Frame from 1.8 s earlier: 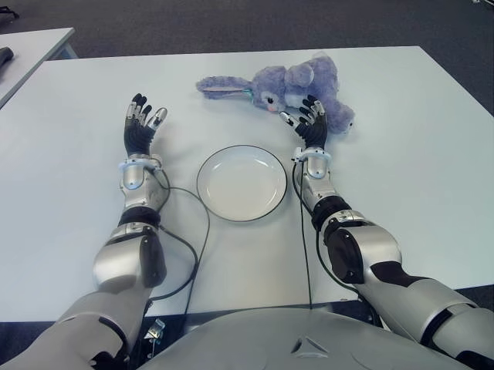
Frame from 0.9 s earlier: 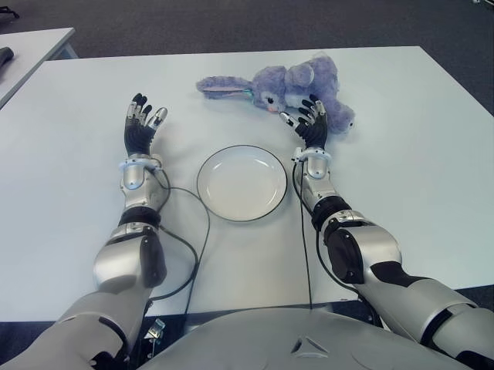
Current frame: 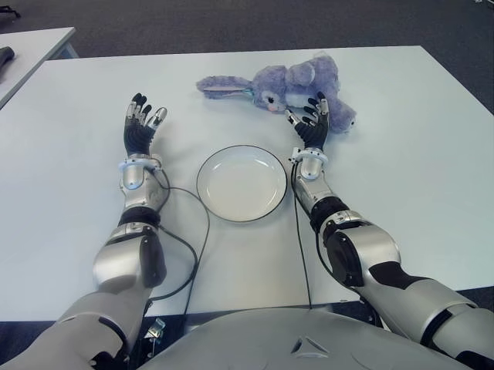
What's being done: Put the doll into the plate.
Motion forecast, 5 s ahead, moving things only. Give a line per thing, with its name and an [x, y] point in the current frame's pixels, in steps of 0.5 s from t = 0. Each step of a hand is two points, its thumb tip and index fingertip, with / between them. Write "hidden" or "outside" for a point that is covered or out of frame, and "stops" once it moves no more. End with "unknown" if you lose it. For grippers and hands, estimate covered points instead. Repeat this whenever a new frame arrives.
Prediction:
right robot hand: [287, 110]/[320, 92] [287, 108]/[318, 89] [282, 106]/[314, 86] [273, 101]/[309, 83] [269, 99]/[304, 81] [268, 99]/[300, 80] [268, 99]/[298, 79] [263, 96]/[292, 72] [256, 91]/[282, 58] [265, 85]/[280, 42] [273, 85]/[284, 39]

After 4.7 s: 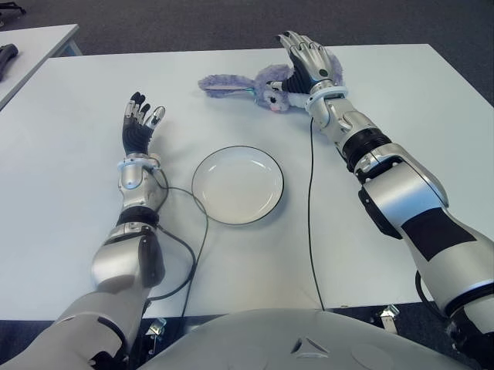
purple plush rabbit doll: [293, 89] [293, 89] [293, 89] [294, 89] [294, 89] [295, 89] [302, 90] stops
right robot hand: [268, 83]/[279, 36] [276, 86]/[287, 40] [285, 89]/[296, 44] [296, 90]/[306, 48] [307, 91]/[317, 52] [323, 91]/[333, 55] [342, 85]/[349, 65] [352, 85]/[358, 71] [355, 89]/[363, 74] [356, 91]/[366, 72] [351, 94]/[369, 67]

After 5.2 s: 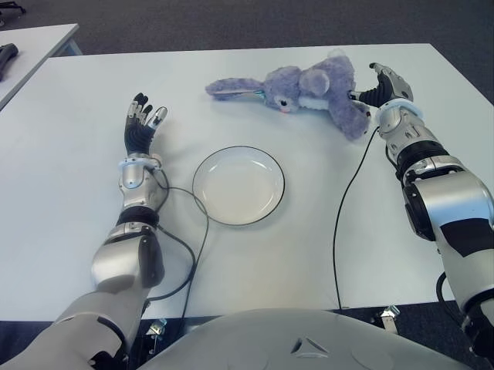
purple plush rabbit doll: [303, 91] [299, 92] [295, 93] [289, 94] [285, 95] [281, 95] [275, 97] [267, 101] [263, 104] [259, 111] [254, 119]
right robot hand: [349, 95]/[370, 66] [345, 96]/[365, 72] [339, 98]/[359, 80] [329, 102]/[347, 87] [325, 105]/[340, 90] [321, 109]/[334, 94] [314, 114]/[328, 96] [310, 124]/[320, 104] [308, 125]/[317, 106] [310, 129]/[317, 109] [310, 135]/[316, 113]

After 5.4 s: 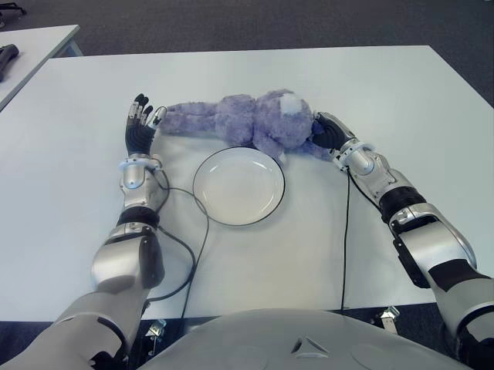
purple plush rabbit doll: [252, 123] [252, 123] [251, 124] [251, 124] [257, 117] [267, 102] [281, 83] [296, 59] [301, 46] [294, 37] [285, 40]
right robot hand: [308, 139]/[314, 116] [307, 139]/[314, 117] [307, 139]/[315, 118] [306, 139]/[315, 119] [313, 131]/[321, 115] [321, 115]/[330, 100] [330, 92]/[340, 79] [342, 66]/[353, 54] [345, 51]/[357, 38] [336, 32]/[349, 16] [328, 32]/[340, 14]

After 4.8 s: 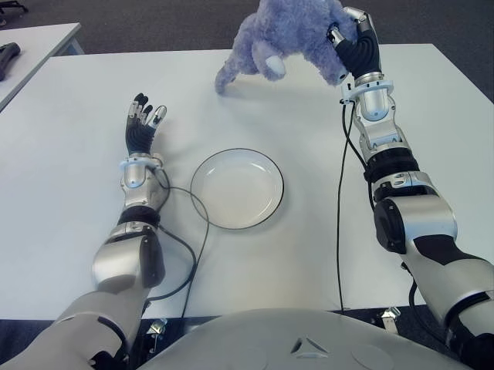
purple plush rabbit doll: [288, 35] [281, 46] [276, 52] [271, 58] [267, 61] [261, 72] [253, 93] [246, 113] [242, 131] [240, 136] [238, 142]
right robot hand: [331, 28]/[343, 10] [324, 39]/[336, 19] [320, 43]/[331, 22] [316, 47]/[326, 24] [315, 49]/[323, 24] [310, 64]/[318, 37] [302, 86]/[308, 62] [296, 109]/[299, 87] [291, 130]/[293, 109] [288, 142]/[289, 120] [286, 153]/[286, 132]

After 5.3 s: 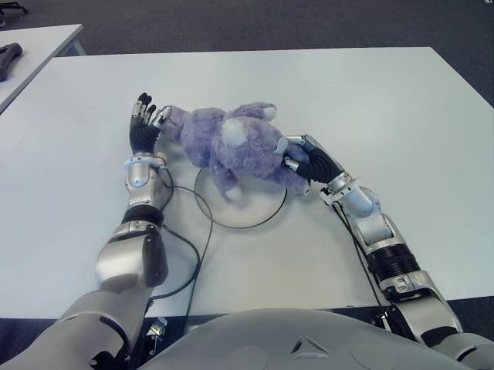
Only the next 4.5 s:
white plate with dark rim: [241, 188] [241, 189] [241, 190] [239, 191] [237, 192] [227, 203] stops
right robot hand: [284, 160]/[284, 139] [285, 164]/[286, 142] [286, 168]/[287, 146] [287, 172]/[289, 148] [289, 176]/[291, 148] [290, 183]/[291, 149] [290, 186]/[290, 149] [288, 185]/[290, 148] [287, 182]/[290, 148] [288, 174]/[292, 147]

